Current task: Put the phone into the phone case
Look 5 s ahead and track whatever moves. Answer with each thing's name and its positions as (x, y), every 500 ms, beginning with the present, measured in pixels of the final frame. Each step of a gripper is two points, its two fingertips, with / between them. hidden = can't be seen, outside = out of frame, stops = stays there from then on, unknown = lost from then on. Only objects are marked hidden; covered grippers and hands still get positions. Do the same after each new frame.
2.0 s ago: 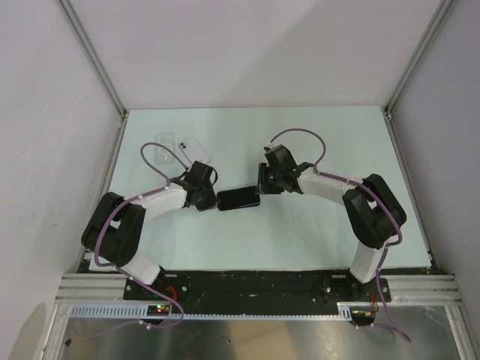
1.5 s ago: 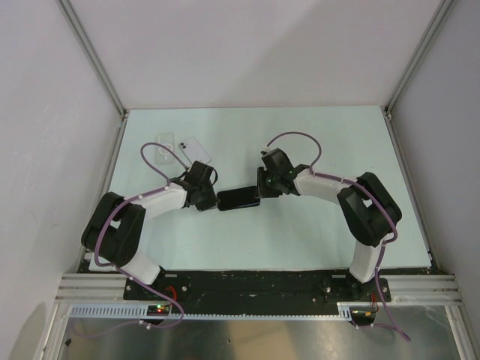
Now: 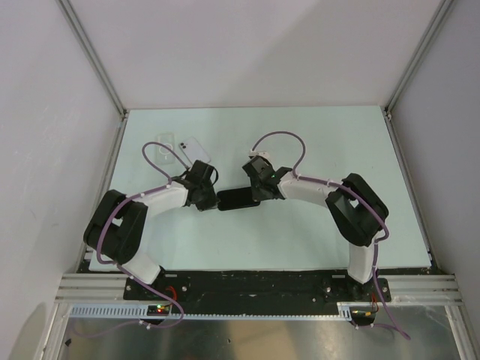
robot's left gripper: (217, 206)/(217, 206) (216, 206)/(216, 206) (217, 202)/(217, 202) (229, 215)/(229, 215) (230, 210)/(230, 210) (226, 205)/(226, 205) (220, 195)/(220, 195) (216, 208)/(216, 208) (220, 213)/(220, 213) stops
robot's right gripper: (258, 198)/(259, 198) (254, 198)/(259, 197) (253, 177)/(260, 176) (246, 178)/(252, 177) (250, 186)/(255, 186) (255, 196)/(260, 196) (248, 214)/(253, 214) (246, 216)/(250, 216) (243, 216)/(247, 216) (243, 216)/(244, 216) (243, 217)/(243, 217)

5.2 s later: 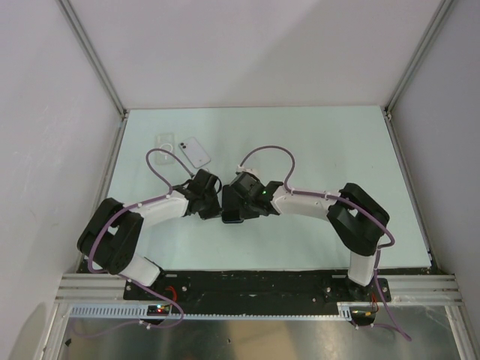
black phone in dark case: (233, 203) (233, 203) (233, 203) (234, 203) (234, 203) (234, 203) (235, 203) (253, 196) (271, 188) (285, 183) (291, 184)
robot's left gripper: (221, 215)/(221, 215) (220, 215)/(220, 215) (221, 214)/(221, 214) (221, 212)/(221, 212) (224, 205)/(224, 204) (204, 192)/(206, 191) (201, 192)/(203, 191) (201, 193)/(203, 192) (202, 192)/(204, 190) (204, 184)/(206, 182) (187, 172)/(199, 164)
robot's right gripper: (243, 217)/(243, 217) (243, 218)/(243, 218) (236, 217)/(236, 217) (226, 213)/(226, 213) (248, 187)/(253, 187) (230, 197)/(252, 191) (227, 210)/(249, 200) (230, 206)/(247, 200) (262, 190)/(280, 188) (278, 186)/(299, 185) (285, 190)/(309, 188)

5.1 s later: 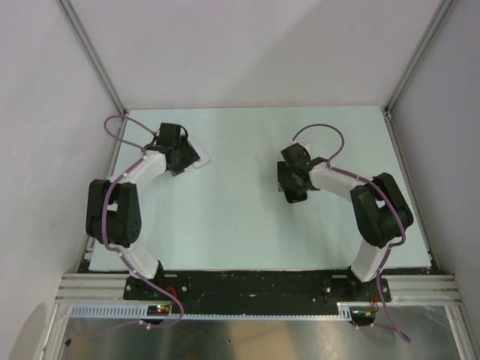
clear phone case with ring: (165, 148) (165, 148) (165, 148) (166, 148) (169, 158) (195, 203) (211, 205) (211, 205) (216, 205) (229, 204) (236, 202)
robot's left gripper: (184, 170)/(197, 160) (171, 167)/(185, 156) (149, 159)/(157, 153) (154, 165)/(160, 161) (159, 172)/(159, 172) (187, 222)/(187, 222) (203, 224)/(208, 214) (172, 200)/(182, 182) (164, 167)/(182, 152) (178, 157)/(195, 144) (183, 154)/(201, 143)
robot's right gripper: (286, 188)/(310, 187) (284, 183)/(309, 183) (268, 182)/(293, 180) (262, 183)/(287, 181) (261, 183)/(286, 181) (260, 184)/(284, 182) (249, 192)/(272, 190) (219, 197)/(231, 194) (223, 203)/(224, 203) (244, 200)/(246, 200) (242, 198)/(260, 192)

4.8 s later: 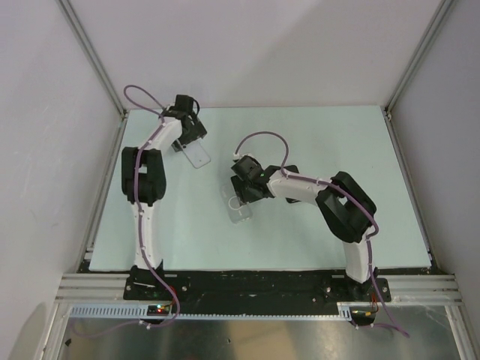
white phone with black screen: (195, 152) (195, 152) (195, 153) (194, 153) (194, 158) (195, 177) (199, 203) (201, 206) stops
robot's left gripper: (183, 149)/(201, 138) (183, 158)/(200, 147) (188, 158)/(203, 148) (187, 160)/(202, 151) (188, 164)/(202, 156) (187, 186)/(202, 178) (194, 212)/(210, 203) (185, 211)/(206, 197) (163, 193)/(180, 175) (153, 186)/(169, 167) (154, 185)/(170, 166)
robot's right gripper: (243, 201)/(257, 195) (243, 192)/(263, 186) (250, 190)/(269, 185) (251, 191)/(270, 186) (253, 190)/(272, 186) (254, 190)/(272, 186) (247, 195)/(266, 190) (235, 208)/(255, 199) (196, 209)/(217, 197) (195, 217)/(217, 205) (196, 217)/(214, 207)

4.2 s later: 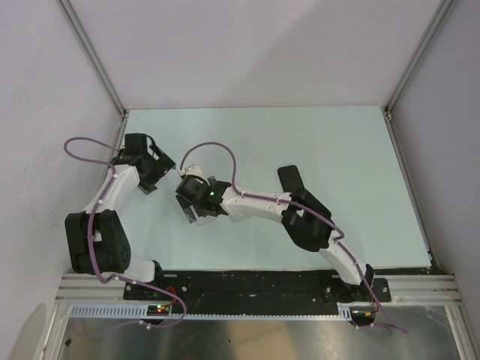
white phone with black screen: (201, 206) (202, 205) (204, 204) (205, 203) (205, 203) (205, 203) (205, 203) (205, 204) (205, 204) (204, 200) (238, 175)
robot's left gripper: (156, 187)/(173, 169) (154, 184)/(170, 165) (159, 195)/(176, 178) (181, 206)/(196, 192) (196, 201)/(201, 196) (202, 195)/(203, 194) (200, 195)/(201, 194) (198, 193)/(199, 192) (199, 193)/(200, 192) (190, 193)/(199, 175) (167, 155)/(182, 142)
robot's right gripper: (194, 213)/(216, 201) (194, 218)/(215, 206) (199, 214)/(214, 207) (201, 211)/(215, 208) (202, 210)/(215, 208) (202, 210)/(220, 206) (203, 220)/(221, 203) (200, 216)/(213, 197) (203, 204)/(206, 198) (206, 201)/(207, 200) (233, 177)/(234, 177)

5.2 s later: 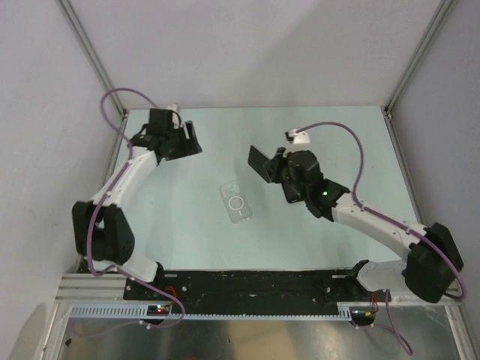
white phone with black screen: (262, 164) (271, 173) (281, 182) (280, 182) (274, 183) (252, 203) (243, 205) (241, 204) (239, 203) (237, 202) (235, 202)
clear phone case with ring: (236, 202) (236, 202) (236, 202) (241, 191) (235, 196) (235, 206) stops
robot's left gripper: (183, 155)/(201, 150) (218, 171)/(231, 176) (221, 183)/(230, 187) (221, 187)/(221, 187) (213, 197)/(213, 197) (215, 206)/(215, 206) (218, 209)/(218, 209) (218, 209)/(218, 209) (218, 210)/(218, 210) (218, 205)/(226, 205) (214, 197)/(214, 197)
robot's right gripper: (266, 164)/(267, 164) (291, 186)/(292, 186) (291, 181)/(292, 181) (291, 179)/(291, 180) (288, 178)/(288, 179) (261, 201)/(261, 201) (252, 203)/(252, 204) (251, 199)/(251, 200) (247, 199)/(247, 199) stops

